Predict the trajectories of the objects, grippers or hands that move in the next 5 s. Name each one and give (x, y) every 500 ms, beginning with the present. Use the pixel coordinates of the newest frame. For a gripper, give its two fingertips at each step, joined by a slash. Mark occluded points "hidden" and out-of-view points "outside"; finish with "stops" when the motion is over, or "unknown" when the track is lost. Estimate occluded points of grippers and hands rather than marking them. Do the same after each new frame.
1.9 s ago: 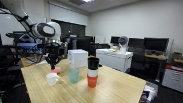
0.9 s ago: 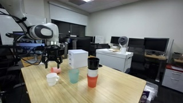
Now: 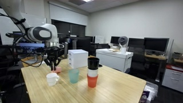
pink mug: (56, 70) (55, 70) (56, 70) (57, 71) (56, 71) (56, 71) (56, 71) (56, 71) (55, 71) (54, 71) (51, 72)
gripper: (55, 70)/(52, 70) (54, 70)/(53, 70) (56, 67)/(55, 68) (57, 65)/(57, 65) (62, 65)/(58, 65) (62, 65)/(58, 64) (58, 67)/(57, 64) (55, 72)/(56, 67) (54, 71)/(55, 69) (53, 70)/(53, 70) (49, 71)/(49, 71)

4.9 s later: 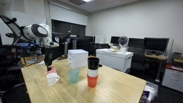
pink mug: (51, 72) (51, 73) (51, 76) stops
white mug: (52, 79) (53, 81) (52, 84) stops
gripper: (50, 71)/(49, 71) (50, 71)/(50, 71) (49, 75)/(48, 74) (48, 75)/(47, 75) (54, 70)/(49, 69) (75, 43)/(68, 45) (94, 41)/(87, 43) (98, 53)/(91, 51) (96, 53)/(89, 51) (91, 60)/(85, 57) (89, 62)/(85, 60)

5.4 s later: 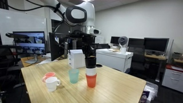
tall black cup: (91, 66) (92, 60) (90, 53) (79, 48) (63, 58) (61, 66) (60, 67) stops
gripper: (88, 61)/(87, 61) (90, 58)/(89, 57) (89, 46)/(88, 46) (76, 44)/(75, 44) (60, 53)/(60, 53) (57, 61)/(57, 61) (59, 62)/(57, 62) (69, 42)/(63, 42) (93, 43)/(85, 44) (98, 62)/(90, 59) (96, 68)/(89, 65)

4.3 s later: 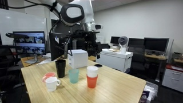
white mug: (92, 73) (92, 73) (92, 72) (92, 73) (92, 73) (92, 73) (92, 73) (91, 70) (89, 67) (84, 69) (79, 71)
red plastic cup: (92, 81) (91, 81) (91, 81) (92, 81) (92, 81) (92, 81) (92, 81) (91, 78) (89, 74) (83, 77) (78, 80)
gripper: (98, 58)/(90, 56) (97, 67)/(89, 64) (96, 68)/(88, 65) (95, 66)/(87, 63) (94, 66)/(86, 64) (92, 68)/(84, 66) (90, 71)/(85, 69) (88, 71)/(85, 70) (86, 64)/(84, 63) (82, 66)/(80, 64) (76, 69)/(75, 67)

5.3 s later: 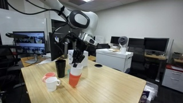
white mug: (76, 71) (86, 66) (87, 71) (88, 73) (88, 74) (88, 74) (88, 75) (89, 75) (94, 77) stops
red plastic cup: (74, 79) (86, 75) (87, 79) (87, 81) (88, 82) (88, 83) (89, 84) (90, 85) (93, 87) stops
gripper: (74, 67)/(73, 65) (84, 63)/(82, 62) (85, 64)/(82, 63) (86, 67)/(80, 64) (85, 69)/(80, 66) (83, 70)/(81, 68) (82, 69)/(82, 69) (82, 69)/(82, 69) (84, 68)/(81, 67) (91, 68)/(82, 64) (92, 71)/(81, 65)

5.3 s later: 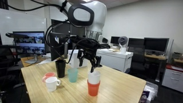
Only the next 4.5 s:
white mug: (94, 78) (91, 78) (86, 77) (84, 77) (92, 77) (96, 74) (97, 67) (104, 65) (101, 71) (89, 75)
red plastic cup: (93, 88) (92, 88) (86, 86) (81, 84) (89, 87) (95, 83) (97, 76) (106, 74) (104, 82) (90, 85)
gripper: (91, 72)/(81, 66) (87, 75)/(82, 72) (81, 73)/(80, 73) (78, 72)/(78, 71) (89, 76)/(88, 75) (92, 74)/(91, 73) (93, 65)/(93, 65) (103, 64)/(102, 64) (97, 73)/(96, 73) (85, 75)/(85, 74)

